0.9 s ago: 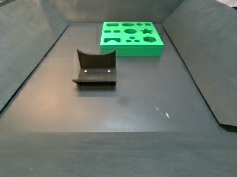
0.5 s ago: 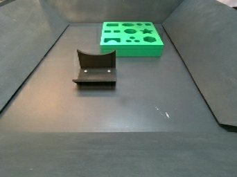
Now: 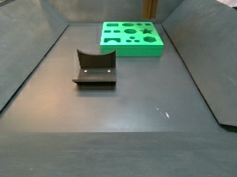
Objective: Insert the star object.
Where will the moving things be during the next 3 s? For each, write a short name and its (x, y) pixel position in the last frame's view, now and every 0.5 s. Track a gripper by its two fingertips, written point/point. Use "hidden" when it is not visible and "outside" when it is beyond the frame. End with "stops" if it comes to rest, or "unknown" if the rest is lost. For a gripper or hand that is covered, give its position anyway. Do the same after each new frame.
brown star peg: (150, 4) (147, 16) (144, 18) (147, 19) (146, 22) (142, 26) (137, 31)
green shape sorting board: (131, 39) (131, 39) (131, 39) (133, 39) (131, 40) (127, 41) (122, 42)
robot gripper: outside (140, 11)/(155, 13) (137, 14)/(151, 16) (139, 15)/(153, 17) (138, 18)/(152, 21) (135, 23)/(148, 27) (131, 29)/(144, 33)

